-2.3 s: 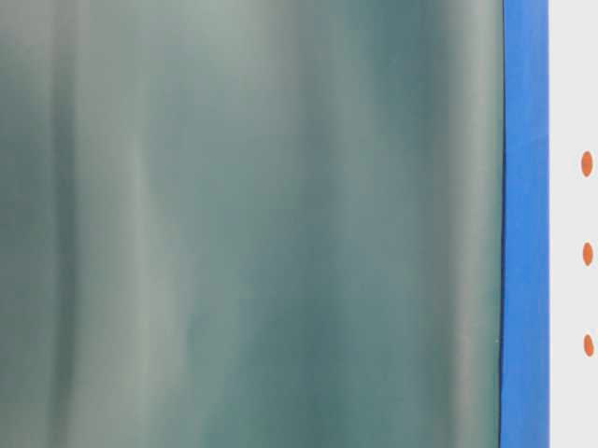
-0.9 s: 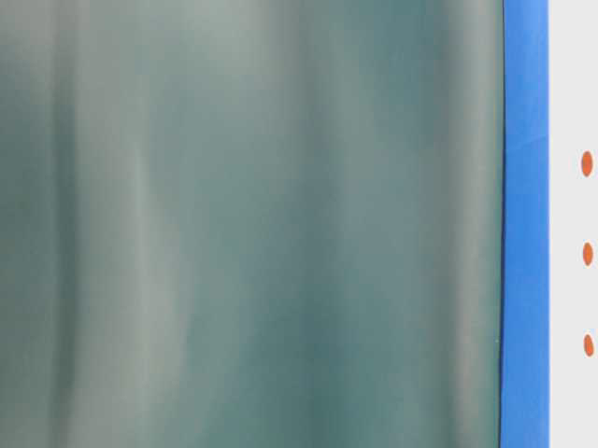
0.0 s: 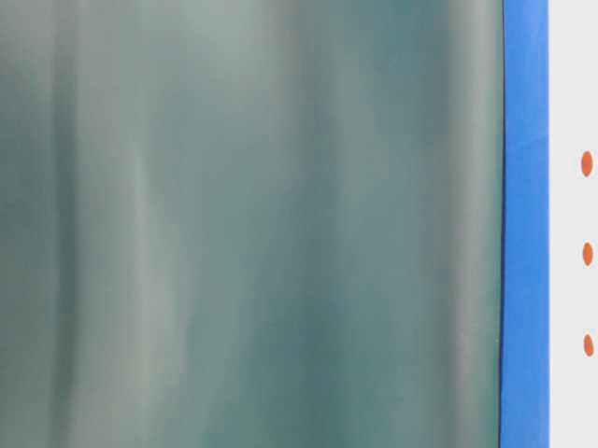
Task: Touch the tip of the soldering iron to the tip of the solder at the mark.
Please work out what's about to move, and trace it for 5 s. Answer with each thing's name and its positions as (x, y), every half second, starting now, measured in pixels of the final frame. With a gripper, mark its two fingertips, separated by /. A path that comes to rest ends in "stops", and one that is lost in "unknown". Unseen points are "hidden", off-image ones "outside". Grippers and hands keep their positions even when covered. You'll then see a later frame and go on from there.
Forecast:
red-handled soldering iron: hidden hidden hidden hidden (515, 89) (501, 101) (487, 114) (476, 124) (476, 127) (483, 136) (523, 174)
yellow solder wire: hidden hidden hidden hidden (551, 431) (562, 424) (572, 417) (580, 411) (586, 406) (591, 402) (591, 402)
right gripper: outside outside outside outside (533, 34)/(521, 26) (518, 56)/(507, 49) (504, 79)/(493, 71) (492, 98)/(481, 90) (493, 100)/(482, 92) (500, 110)/(490, 102) (541, 155)/(530, 147)

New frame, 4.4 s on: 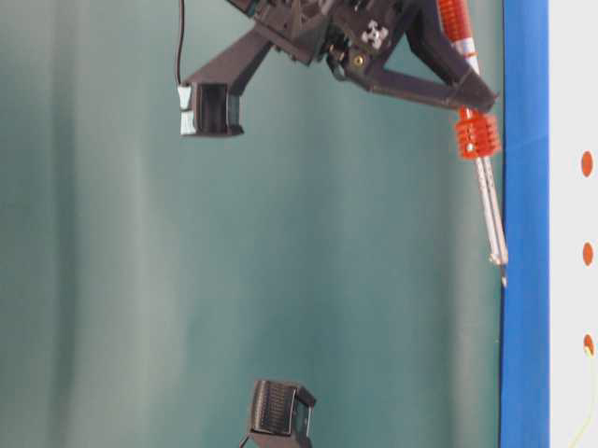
red-handled soldering iron: (477, 130) (516, 167) (539, 188) (540, 188) (540, 188) (540, 188) (540, 188) (541, 188) (532, 184) (495, 141) (463, 94)
yellow solder wire: (591, 402) (591, 402) (591, 402) (592, 402) (593, 402) (593, 402) (589, 406) (561, 418) (527, 431) (518, 438) (514, 426)
right gripper: (493, 103)/(483, 94) (535, 148)/(523, 140) (559, 172)/(546, 165) (560, 171)/(548, 164) (562, 171)/(549, 163) (562, 171)/(549, 163) (562, 171)/(550, 163) (562, 171)/(550, 163) (553, 167)/(541, 159) (514, 118)/(503, 109) (481, 62)/(470, 54)

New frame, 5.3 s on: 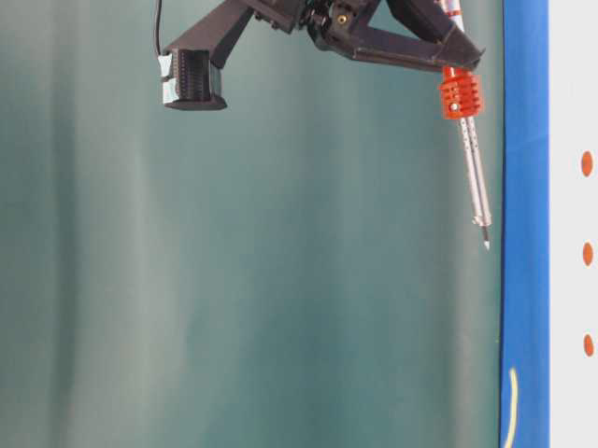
red-handled soldering iron: (461, 92) (464, 92) (487, 91) (516, 91) (540, 97) (547, 96) stops
yellow solder wire: (513, 409) (558, 364) (573, 354) (579, 353) (579, 353) (579, 353) (579, 353) (579, 352) (578, 351) (578, 351) (513, 368)
left gripper: outside (582, 371)/(572, 357) (589, 367)/(579, 354) (596, 362)/(588, 350) (596, 362)/(589, 350) (596, 362)/(589, 350) (596, 362)/(589, 351) (596, 361)/(588, 349) (596, 360)/(587, 348) (596, 360)/(587, 348) (519, 395)/(508, 381)
right gripper: (479, 61)/(468, 52) (482, 60)/(471, 52) (505, 60)/(494, 52) (533, 60)/(521, 52) (560, 73)/(549, 64) (568, 72)/(556, 63) stops

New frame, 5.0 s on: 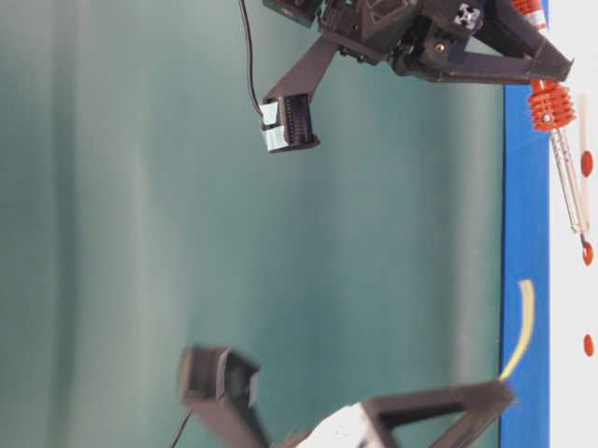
red-handled soldering iron: (547, 96) (541, 91) (502, 46) (498, 37) (498, 37) (509, 37) (531, 36) (546, 39) (559, 42) stops
yellow solder wire: (509, 369) (476, 381) (476, 380) (472, 356) (516, 303) (533, 294) stops
left gripper: (514, 397)/(503, 383) (470, 436)/(460, 423) (470, 435)/(460, 422) (470, 394)/(461, 382) (549, 285)/(538, 271) (581, 261)/(571, 248) (583, 257)/(572, 245) stops

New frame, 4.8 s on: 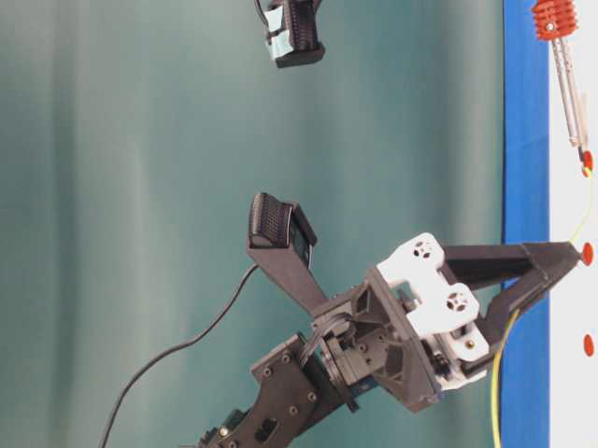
red-handled soldering iron: (560, 41) (560, 41) (560, 41) (560, 41) (544, 42) (452, 45) hidden hidden hidden hidden hidden
yellow solder wire: (532, 291) (532, 291) (510, 311) (488, 331) (469, 348) (467, 356) hidden hidden hidden hidden hidden
left gripper: (580, 257)/(570, 244) (580, 257)/(570, 244) (546, 293)/(536, 280) (512, 329)/(501, 317) (481, 364)/(470, 352) (471, 395)/(460, 383) outside outside outside outside outside

